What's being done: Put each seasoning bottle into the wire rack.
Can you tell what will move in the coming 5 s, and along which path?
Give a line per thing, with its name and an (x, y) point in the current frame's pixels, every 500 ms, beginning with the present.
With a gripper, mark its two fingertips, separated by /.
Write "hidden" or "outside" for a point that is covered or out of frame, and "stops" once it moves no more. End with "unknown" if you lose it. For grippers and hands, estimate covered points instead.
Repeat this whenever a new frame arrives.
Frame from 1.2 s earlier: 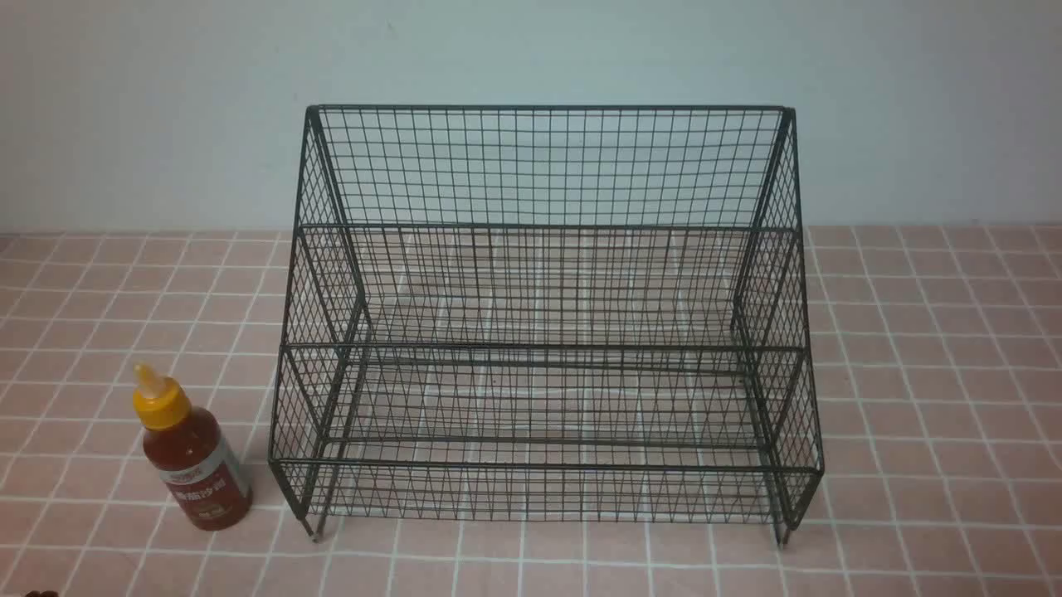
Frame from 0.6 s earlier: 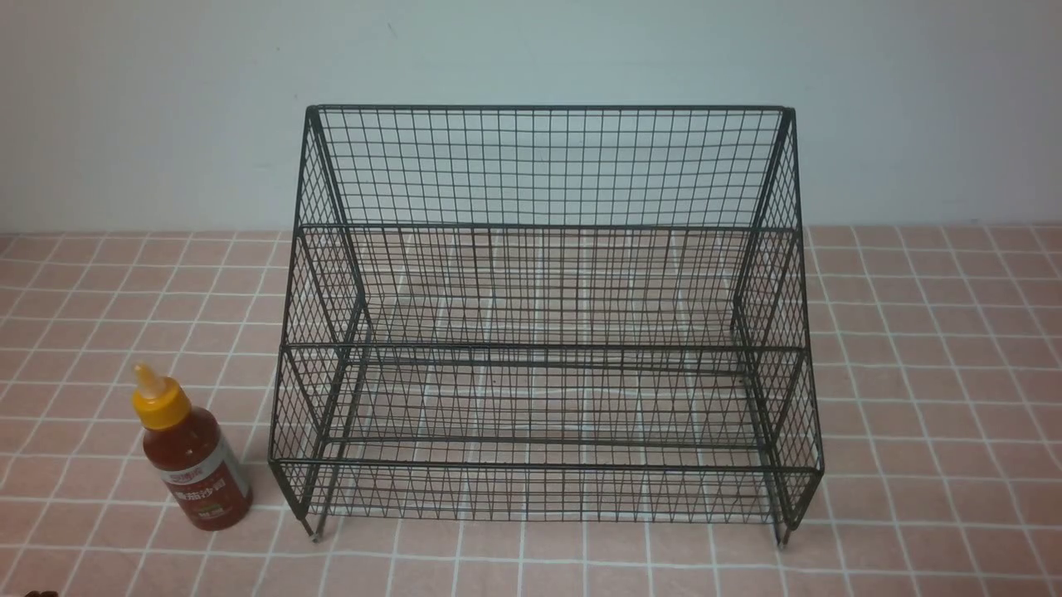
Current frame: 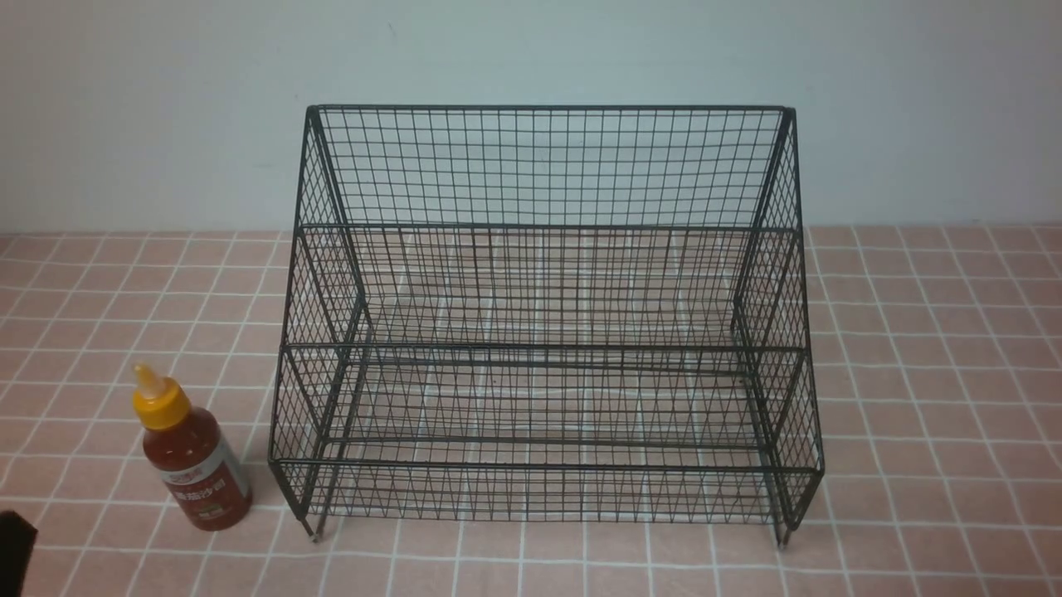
red sauce bottle with yellow cap: (191, 458) (191, 458) (191, 458) (191, 458) (191, 458) (187, 460) (166, 397) (186, 270) (404, 306) (442, 373) (457, 414)
robot's left gripper: (7, 539)/(7, 539) outside (34, 410)/(34, 410) (111, 374)/(125, 375) (88, 370)/(181, 383) (124, 404)/(193, 414) (117, 418)/(162, 425) (71, 155)/(129, 166) (358, 230)/(406, 248) (415, 305)/(458, 323) (442, 365)/(482, 382)

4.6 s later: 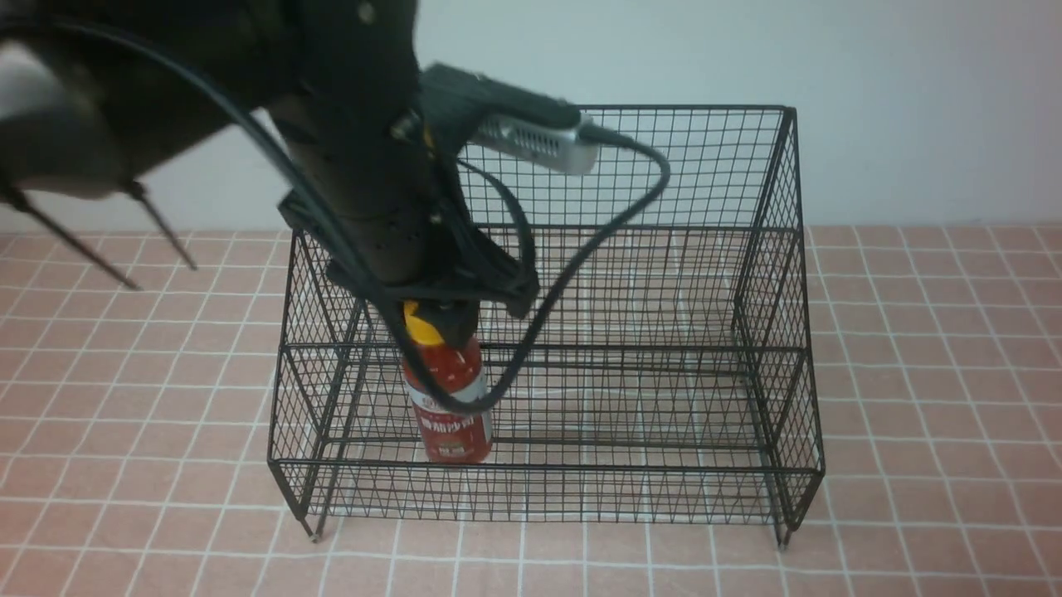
red sauce bottle with yellow cap: (445, 385) (460, 421) stops
robot's left gripper: (423, 319)/(464, 337) (443, 364)/(483, 381) (442, 347)/(510, 373) (226, 103)/(238, 107) outside (7, 560)/(7, 560) (43, 569)/(43, 569) outside stops

